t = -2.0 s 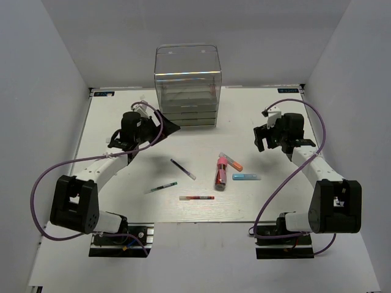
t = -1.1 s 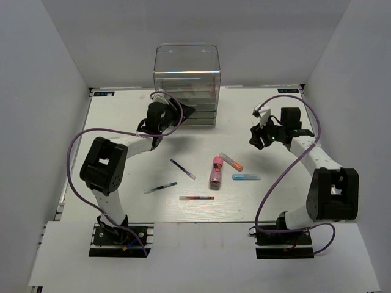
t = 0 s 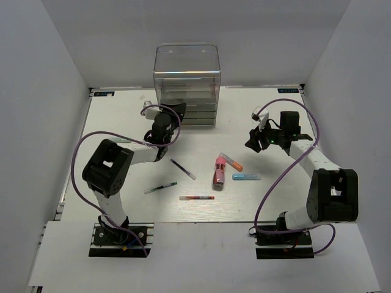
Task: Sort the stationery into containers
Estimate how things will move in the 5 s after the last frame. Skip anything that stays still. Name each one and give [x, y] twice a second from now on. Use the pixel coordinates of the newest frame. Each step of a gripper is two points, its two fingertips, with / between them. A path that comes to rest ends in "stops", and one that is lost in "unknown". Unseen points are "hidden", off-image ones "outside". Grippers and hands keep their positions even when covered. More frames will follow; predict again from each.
pink-capped tube: [219, 173] [216, 173] [219, 173] [221, 173] [218, 173] [218, 173] [220, 173] [218, 172] [216, 172] [216, 173] [211, 169]
robot's right gripper: [245, 144]/[251, 137] [245, 144]/[251, 137] [245, 145]/[251, 138] [245, 145]/[251, 138] [237, 160]/[239, 143] [228, 175]/[221, 158] [227, 173]/[218, 160] [228, 169]/[219, 157] [223, 169]/[214, 156] [221, 171]/[213, 161] [220, 170]/[214, 162]

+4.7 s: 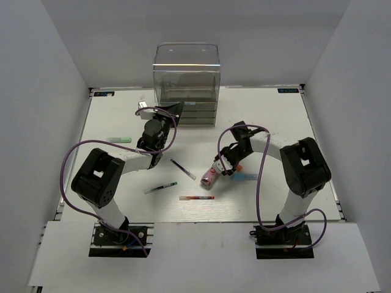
pink-capped tube: [213, 173] [209, 165] [206, 150] [203, 134] [202, 118] [201, 108] [201, 102] [200, 98] [199, 96] [197, 95] [193, 93]
robot's right gripper: [220, 169]/[214, 162] [219, 164]/[213, 157] [214, 150]/[212, 140] [212, 137]/[211, 127] [210, 121]/[212, 111] [209, 114]/[212, 105] [210, 109]/[213, 100] [207, 106]/[210, 97] [206, 104]/[208, 95] [204, 102]/[204, 94] [201, 98]/[200, 91]

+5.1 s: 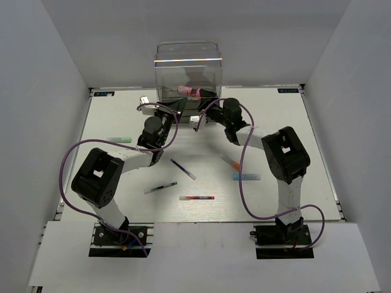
pink-capped tube: [192, 92] [192, 94] [197, 89] [200, 85] stops
robot's left gripper: [185, 98]/[185, 98] [185, 96]/[185, 95] [185, 97]/[186, 97] [182, 113]/[184, 108] [186, 114]/[186, 113] [187, 113]/[190, 108] [188, 110]/[189, 109] [187, 116]/[187, 116] [185, 131]/[188, 127] [176, 140]/[182, 131] [155, 156]/[166, 142]
robot's right gripper: [201, 97]/[200, 90] [201, 100]/[200, 87] [203, 112]/[203, 112] [215, 121]/[219, 114] [224, 132]/[224, 132] [229, 135]/[229, 135] [232, 137]/[232, 137] [229, 145]/[233, 139] [227, 154]/[234, 144] [225, 159]/[231, 151] [224, 162]/[227, 157]

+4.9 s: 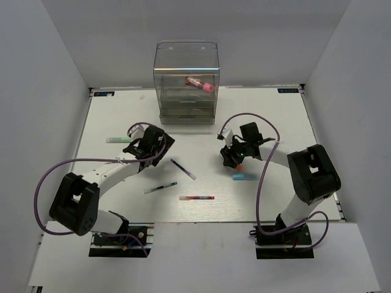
orange highlighter: [231, 162] [230, 161] hidden hidden hidden hidden [195, 118] stops
green highlighter: [119, 140] [119, 140] hidden [119, 140] [119, 140] [119, 140] [118, 140] [124, 146] [140, 130] [164, 114] [182, 108]
robot's left gripper: [160, 155]/[171, 140] [141, 157]/[151, 141] [130, 149]/[138, 132] [124, 151]/[129, 134] [122, 152]/[127, 135] [122, 149]/[126, 133] [124, 149]/[126, 139] [128, 150]/[129, 146] [146, 133]/[147, 128] [175, 118]/[177, 113] [189, 111]/[190, 106]
robot's right gripper: [224, 164]/[228, 156] [223, 161]/[224, 157] [206, 116]/[207, 111] [194, 115]/[194, 110] [191, 116]/[192, 107] [199, 127]/[200, 117] [210, 147]/[212, 137] [217, 158]/[222, 142] [228, 165]/[235, 150] [231, 165]/[239, 150] [234, 164]/[242, 150]

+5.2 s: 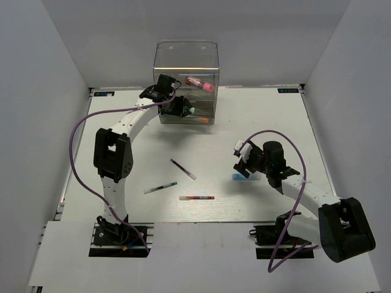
green highlighter: [183, 109] [181, 117] stops
blue highlighter: [246, 177] [247, 178] [247, 181] [248, 182] [247, 179] [236, 156] [219, 131] hidden hidden [198, 98] hidden
robot's left gripper: [190, 112]/[190, 107] [189, 116]/[191, 102] [185, 126]/[189, 111] [172, 149]/[180, 134] [171, 150]/[178, 135] [169, 155]/[177, 141] [166, 165]/[174, 151] [162, 171]/[170, 156] stops
robot's right gripper: [235, 165]/[243, 151] [236, 173]/[242, 158] [237, 174]/[240, 161] [239, 181]/[238, 166] [244, 188]/[240, 175] [244, 179]/[243, 175] [216, 134]/[215, 129] [191, 115]/[192, 110] [190, 115]/[192, 105] [184, 119]/[184, 119] [189, 127]/[189, 127]

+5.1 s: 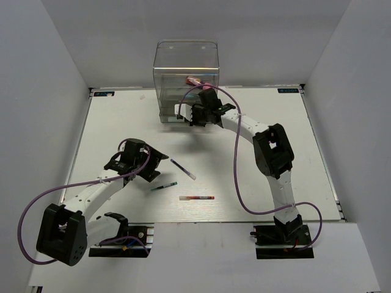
green highlighter: [181, 118] [182, 112] [182, 111] stops
robot's left gripper: [159, 172]/[167, 157] [159, 173]/[167, 158] [164, 161]/[171, 148] [181, 130]/[183, 124] [183, 121]/[184, 114] [184, 116]/[184, 114] [184, 117]/[184, 117] [184, 129]/[185, 125] [185, 132]/[188, 124] [171, 149]/[181, 139] [155, 169]/[165, 153]
robot's right gripper: [189, 122]/[189, 122] [192, 112]/[192, 112] [194, 116]/[194, 116] [209, 136]/[212, 130] [223, 148]/[224, 145] [224, 148]/[225, 145] [221, 152]/[226, 142] [216, 166]/[216, 149] [209, 182]/[205, 170] [201, 201]/[198, 194] [197, 196]/[196, 191]

